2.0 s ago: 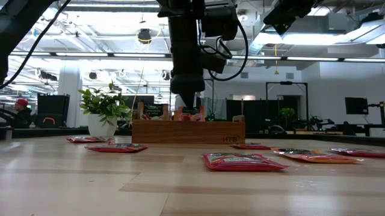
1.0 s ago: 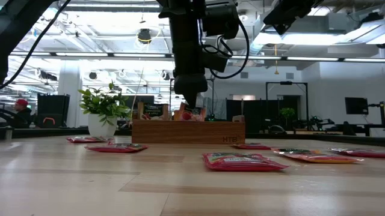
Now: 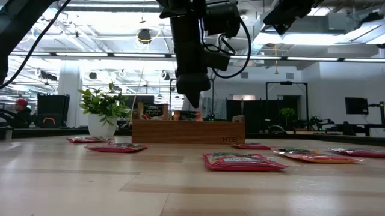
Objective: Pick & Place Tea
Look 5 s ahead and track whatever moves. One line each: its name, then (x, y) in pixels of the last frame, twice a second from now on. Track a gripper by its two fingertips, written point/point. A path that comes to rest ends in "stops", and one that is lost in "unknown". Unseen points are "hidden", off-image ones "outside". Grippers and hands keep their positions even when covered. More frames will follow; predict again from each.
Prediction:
robot's left gripper: (196, 106)/(196, 106) (195, 67)/(195, 67) (173, 50)/(173, 50) (178, 29)/(178, 29) (185, 20)/(185, 20) (152, 26)/(152, 26) (125, 51)/(125, 51) (84, 66)/(84, 66) (64, 76)/(64, 76) stops
robot's right gripper: (264, 23)/(264, 23) (264, 23)/(264, 23) (264, 22)/(264, 22) (263, 22)/(263, 22) (262, 20)/(262, 20) (264, 11)/(264, 11) (302, 41)/(302, 41) (297, 95)/(296, 96) (301, 138)/(291, 140) (294, 142)/(283, 143) (296, 164)/(287, 163)

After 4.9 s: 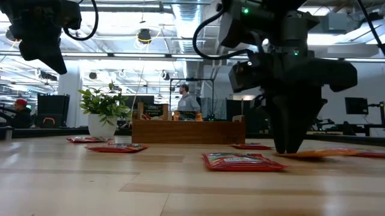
orange tea packet: (316, 154) (309, 151) (307, 150) (316, 154) (316, 154) (316, 154) (316, 154) (316, 154) (313, 154) (306, 152) (269, 126)
robot's right gripper: (293, 159)/(284, 158) (291, 160)/(286, 159) (290, 160)/(290, 160) (282, 139)/(282, 139) (295, 136)/(293, 136) (287, 137)/(277, 138) (282, 138)/(272, 138) (285, 140)/(274, 140) (297, 159)/(287, 158) (283, 148)/(282, 148) (264, 110)/(264, 110)

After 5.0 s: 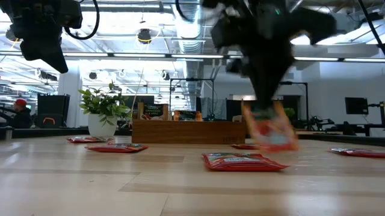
orange tea packet: (269, 126) (216, 98) (194, 93) (192, 101) (192, 108) (192, 111) (192, 115) (190, 119) (190, 125) stops
robot's right gripper: (264, 110)/(264, 110) (209, 76)/(209, 76) (197, 75)/(197, 75) (195, 93)/(195, 93) (195, 94)/(195, 94) (193, 95)/(193, 95) (195, 101)/(195, 101) (191, 100)/(191, 100) (217, 96)/(215, 96) (384, 104)/(365, 110) outside

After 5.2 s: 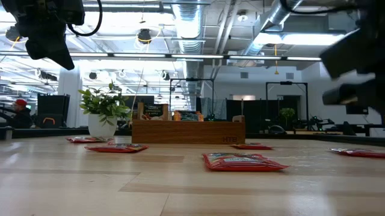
orange tea packet: hidden hidden hidden (365, 148) (309, 107) (220, 70) (202, 79) (193, 110) (190, 114) (189, 120) (189, 124)
robot's right gripper: outside outside outside (370, 141)/(370, 141) (305, 83)/(305, 83) (230, 59)/(230, 59) (206, 73)/(206, 73) (198, 98)/(198, 98) (196, 102)/(196, 102) stops

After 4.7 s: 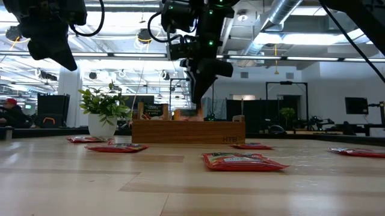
robot's left gripper: (75, 69)/(75, 69) (75, 69)/(75, 69) (79, 66)/(79, 66) (89, 77)/(89, 77) (103, 111)/(103, 111) (113, 122)/(113, 122) (109, 123)/(109, 123) (113, 122)/(113, 122) (117, 121)/(117, 121) (119, 121)/(117, 121) (113, 120)/(106, 124)
robot's right gripper: (195, 102)/(194, 102) (209, 102)/(207, 101) (230, 60)/(228, 62) (250, 28)/(250, 33) (261, 30)/(261, 36) (253, 28)/(253, 34) (249, 26)/(250, 32) stops

